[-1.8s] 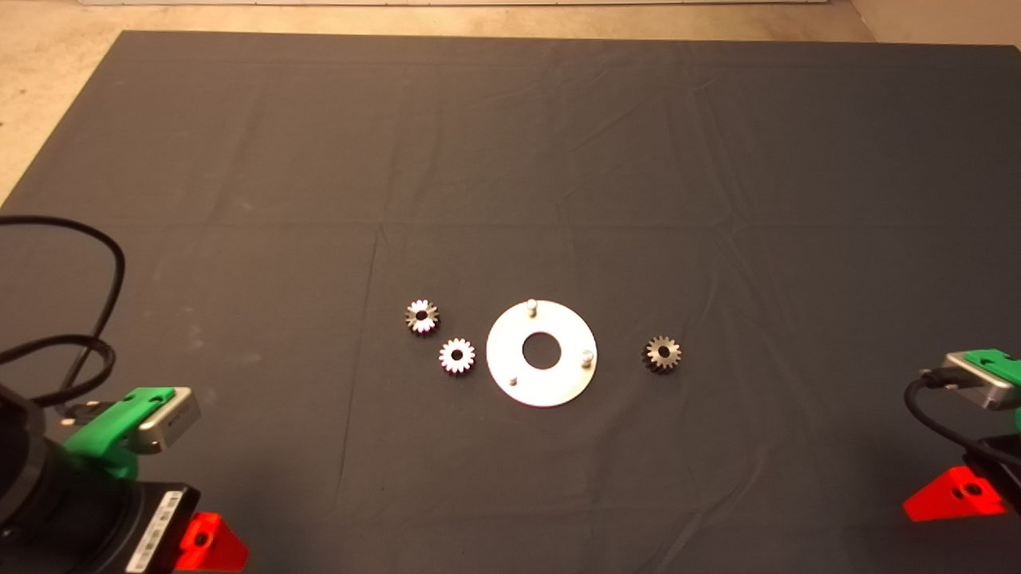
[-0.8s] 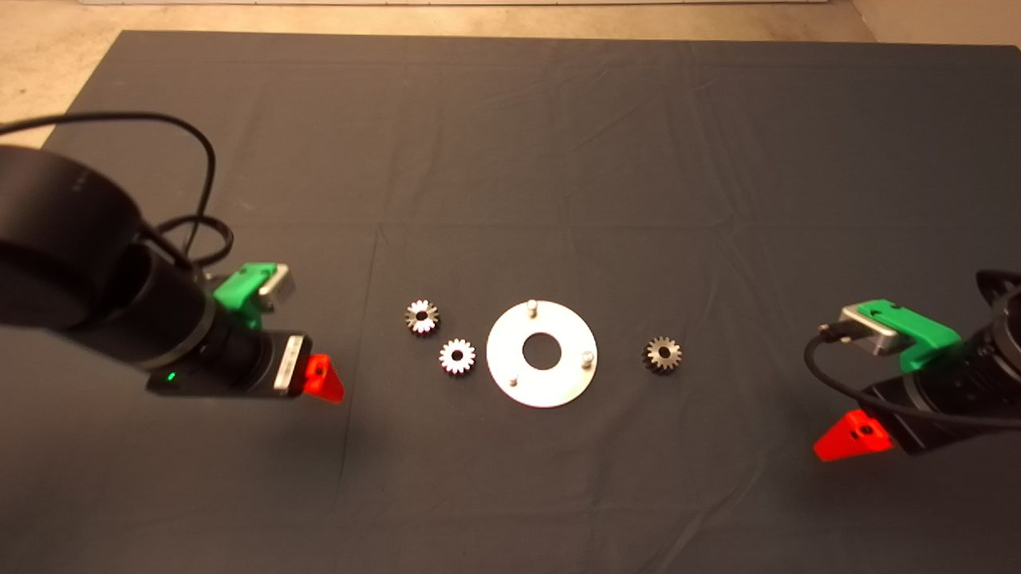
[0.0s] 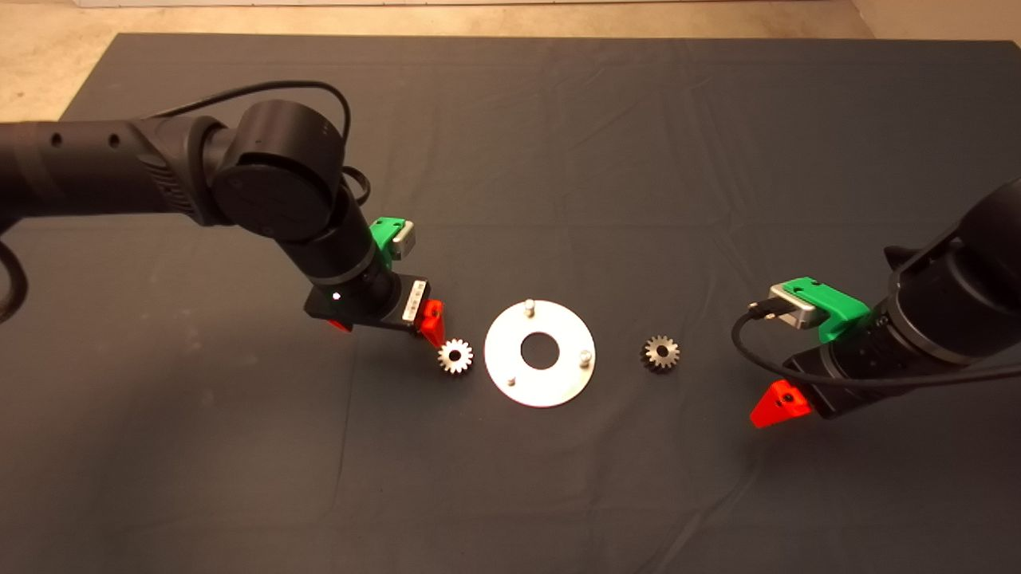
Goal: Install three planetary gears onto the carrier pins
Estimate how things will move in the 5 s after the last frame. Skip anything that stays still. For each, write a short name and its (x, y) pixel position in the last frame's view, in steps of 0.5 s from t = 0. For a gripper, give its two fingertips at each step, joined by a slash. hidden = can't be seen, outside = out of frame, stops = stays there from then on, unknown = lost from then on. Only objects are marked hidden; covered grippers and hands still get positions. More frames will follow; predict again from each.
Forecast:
robot's left gripper: (356, 333)/(433, 340) (365, 333)/(437, 332) (389, 324)/(459, 322) (386, 309)/(454, 309) (382, 308)/(447, 309) (376, 310)/(435, 312) (376, 314)/(435, 316) (377, 316)/(437, 317) (394, 318)/(449, 318) (399, 325)/(454, 324) (401, 325)/(448, 325)
robot's right gripper: (760, 418)/(833, 393) (741, 424)/(810, 394) (728, 435)/(795, 403) stops

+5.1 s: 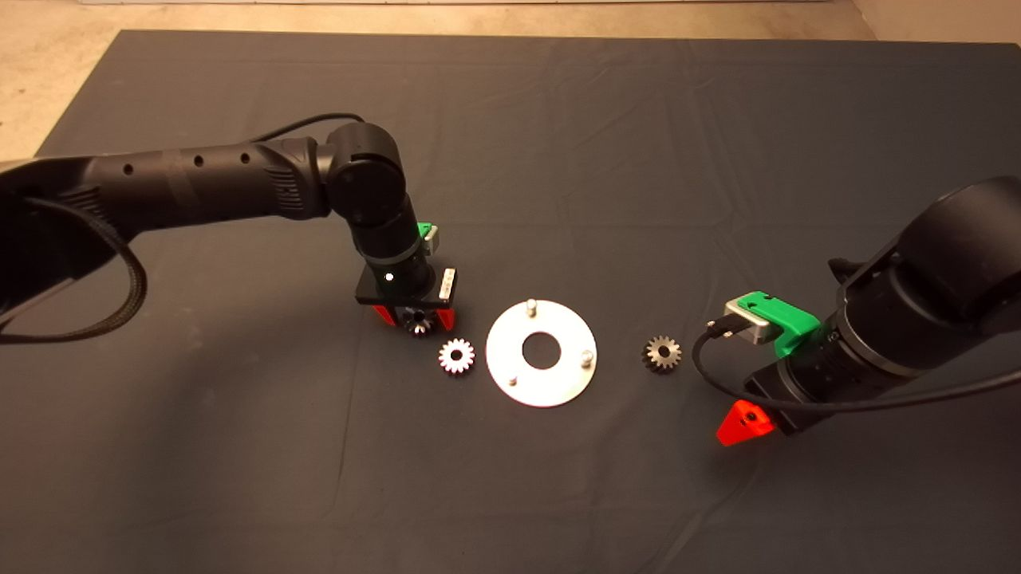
small metal gear: (420, 320) (420, 320) (420, 320) (421, 323) (421, 324) (421, 324) (428, 318) (449, 311) (480, 309) (512, 307) (525, 303)
robot's left gripper: (402, 325)/(446, 325) (404, 325)/(442, 325) (408, 325)/(438, 325) (411, 328)/(438, 329) (411, 328)/(435, 327) (413, 327)/(435, 326) (416, 327)/(436, 327) (435, 305)/(456, 306) (488, 322)/(509, 324) (504, 315)/(525, 317) (513, 304)/(534, 307)

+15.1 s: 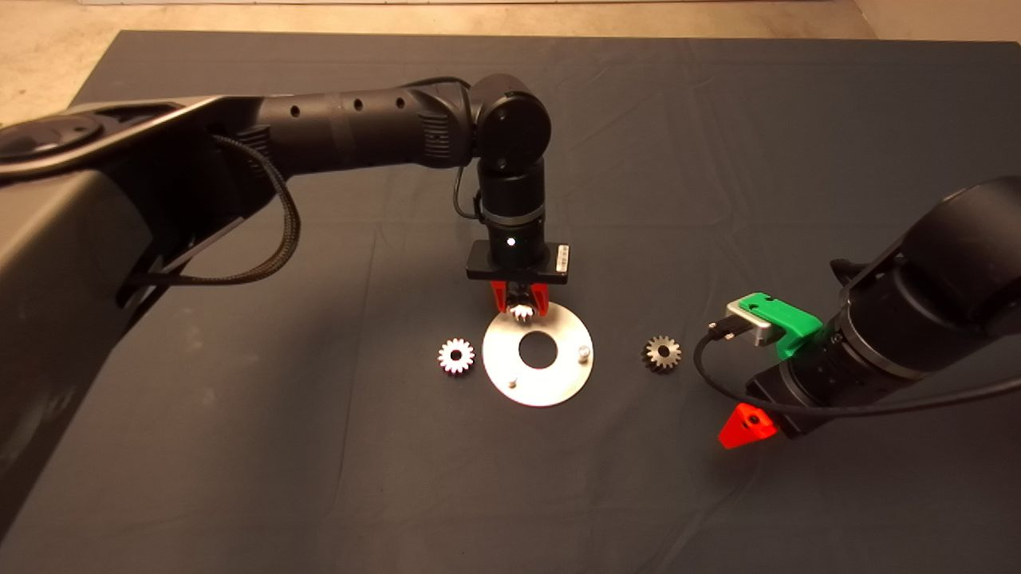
robot's left gripper: (516, 312)/(537, 312) (520, 310)/(544, 309) (519, 310)/(549, 310) (514, 294)/(553, 295) (437, 311)/(487, 315) (401, 330)/(458, 334) (412, 346)/(466, 353) (417, 345)/(471, 345) (437, 361)/(490, 353) stops
robot's right gripper: (731, 440)/(797, 406) (731, 440)/(797, 407) (730, 440)/(797, 407) (730, 440)/(797, 407) (700, 379)/(765, 355) (644, 347)/(703, 322) (637, 359)/(695, 334) stops

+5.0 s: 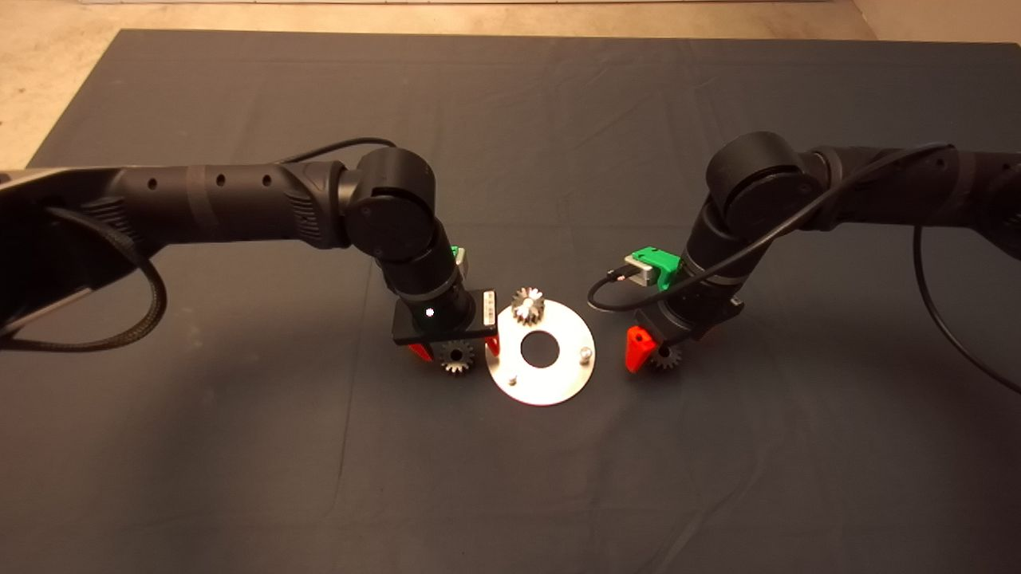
robot's left gripper: (439, 359)/(493, 351) (441, 362)/(491, 354) (442, 364)/(489, 357) (444, 364)/(487, 357) (443, 363)/(485, 357) (442, 359)/(482, 355) (447, 356)/(483, 353) (448, 364)/(483, 360) (449, 363)/(480, 360) stops

